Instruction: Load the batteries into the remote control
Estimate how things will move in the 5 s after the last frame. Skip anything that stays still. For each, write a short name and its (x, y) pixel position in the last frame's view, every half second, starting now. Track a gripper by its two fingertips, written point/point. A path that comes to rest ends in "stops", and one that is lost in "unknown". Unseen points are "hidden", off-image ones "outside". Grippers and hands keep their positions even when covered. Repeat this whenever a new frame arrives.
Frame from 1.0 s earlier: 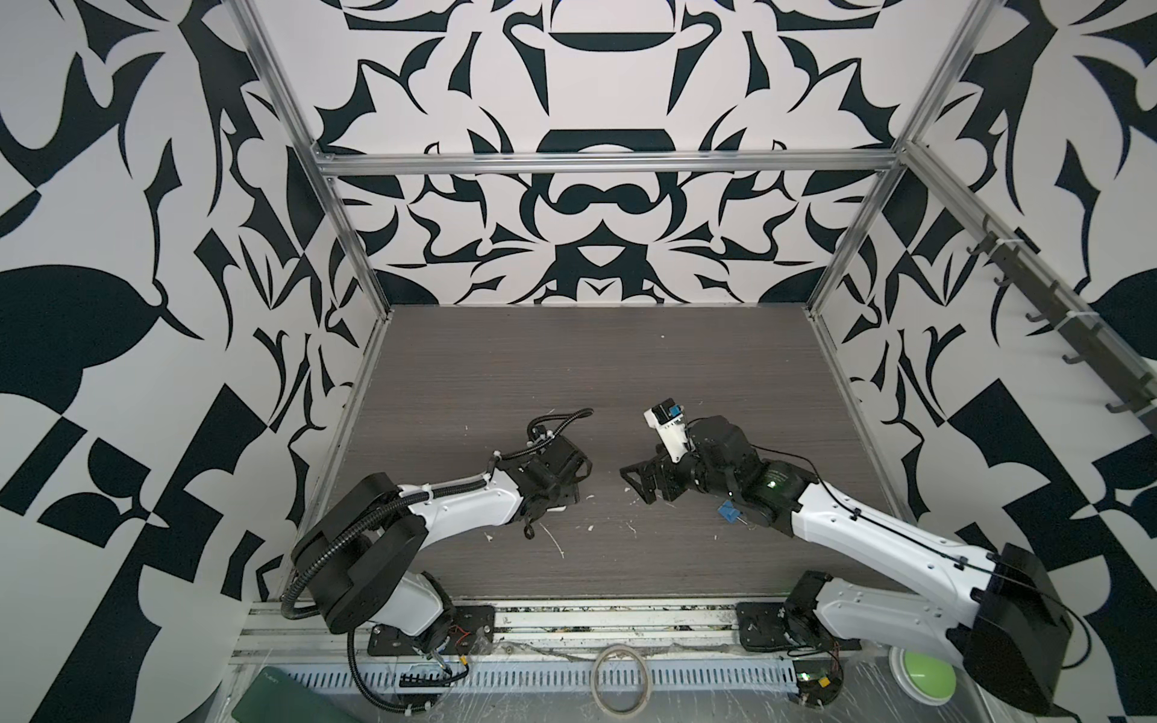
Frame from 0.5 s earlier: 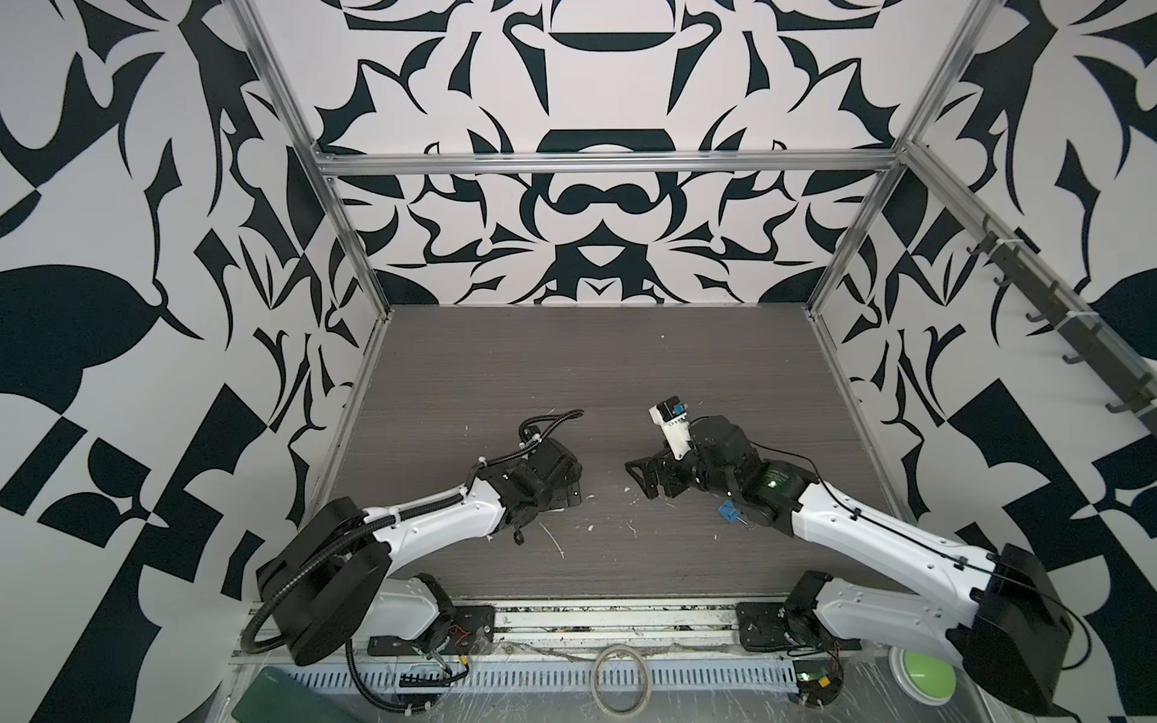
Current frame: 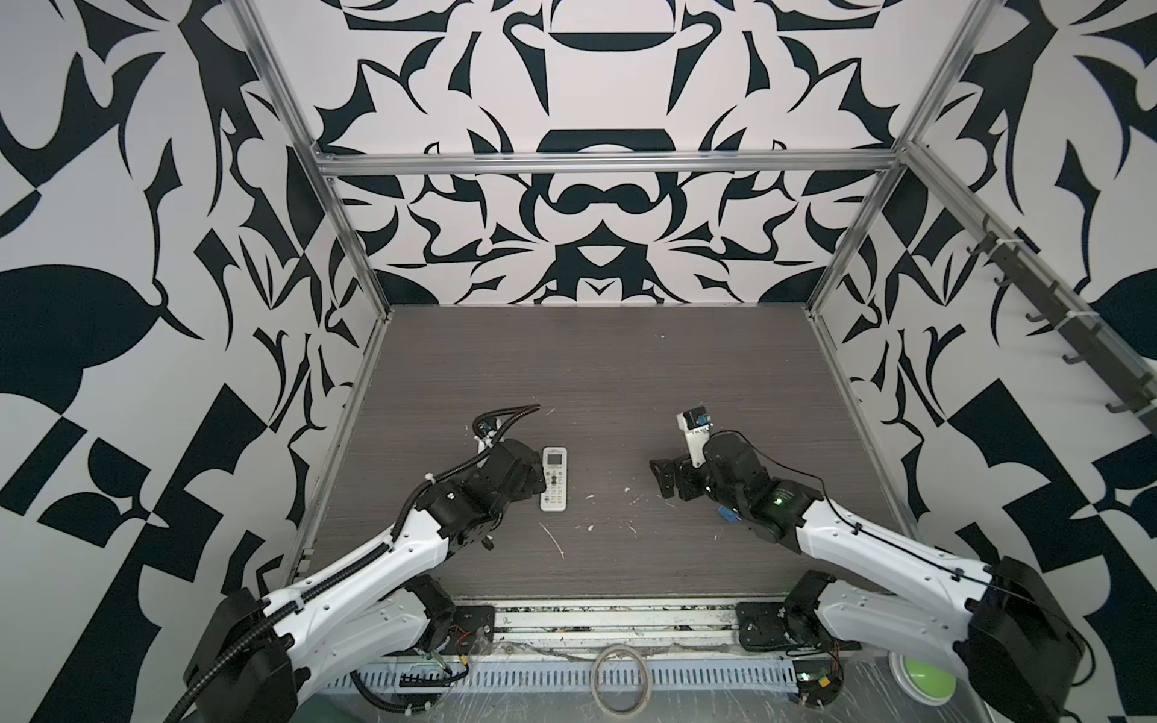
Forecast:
robot's left gripper: (486, 470)/(535, 460) (428, 466)/(477, 445) (404, 446)/(454, 426) (397, 441)/(447, 428) (398, 435)/(446, 423) (410, 417)/(457, 407) stops
robot's right gripper: (652, 463)/(694, 449) (686, 447)/(730, 443) (706, 436)/(755, 438) (723, 425)/(775, 426) (730, 425)/(781, 425) (728, 421)/(777, 421) (745, 408)/(792, 414) stops

